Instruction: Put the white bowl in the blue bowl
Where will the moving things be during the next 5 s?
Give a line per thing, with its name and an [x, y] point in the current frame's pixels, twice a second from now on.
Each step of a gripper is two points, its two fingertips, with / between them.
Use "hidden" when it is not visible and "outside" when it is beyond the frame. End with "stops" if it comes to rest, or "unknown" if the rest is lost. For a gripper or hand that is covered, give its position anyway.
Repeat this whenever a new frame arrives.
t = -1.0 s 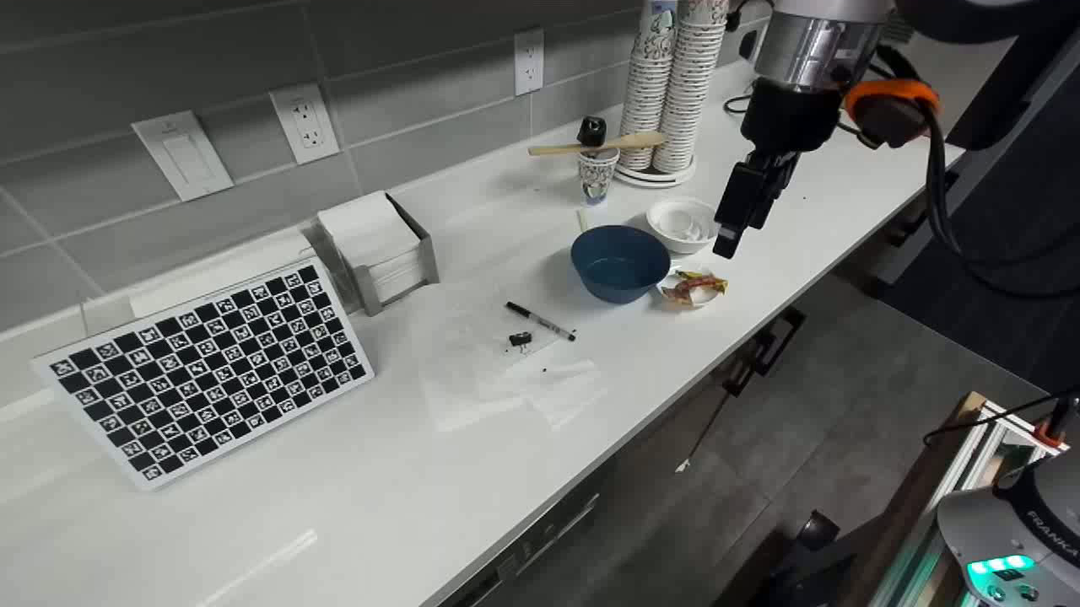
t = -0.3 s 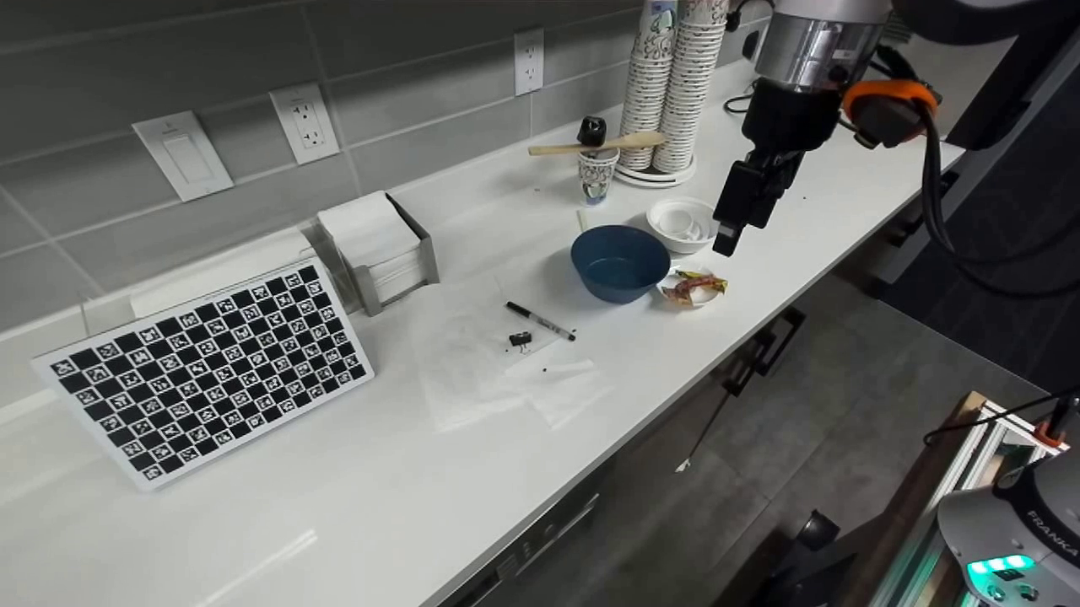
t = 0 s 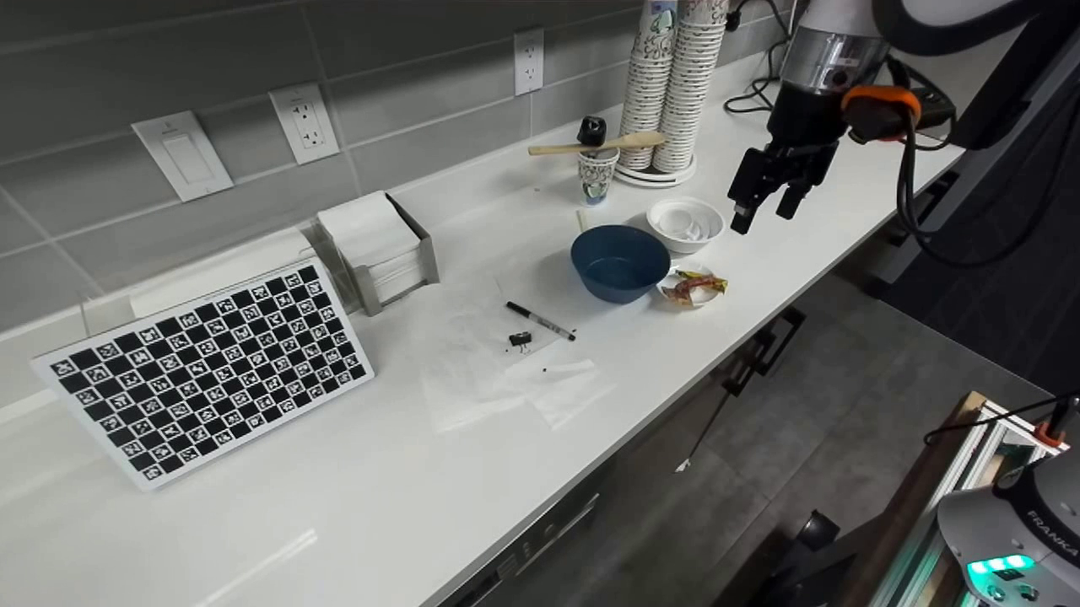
white bowl: [683, 226] [683, 226] [683, 226] [683, 226] [683, 226] [686, 219] [676, 207] [659, 195] [643, 182] [625, 225] [618, 257]
gripper: [783, 216]/[741, 230] [812, 232]/[763, 235] [801, 241]/[751, 235] [767, 232]/[724, 217] [733, 238]/[711, 229] [718, 226]/[716, 225] [721, 218]/[719, 217] [714, 190]/[711, 188] [678, 187]/[675, 186] [660, 221]/[657, 221] [656, 249]/[652, 249]

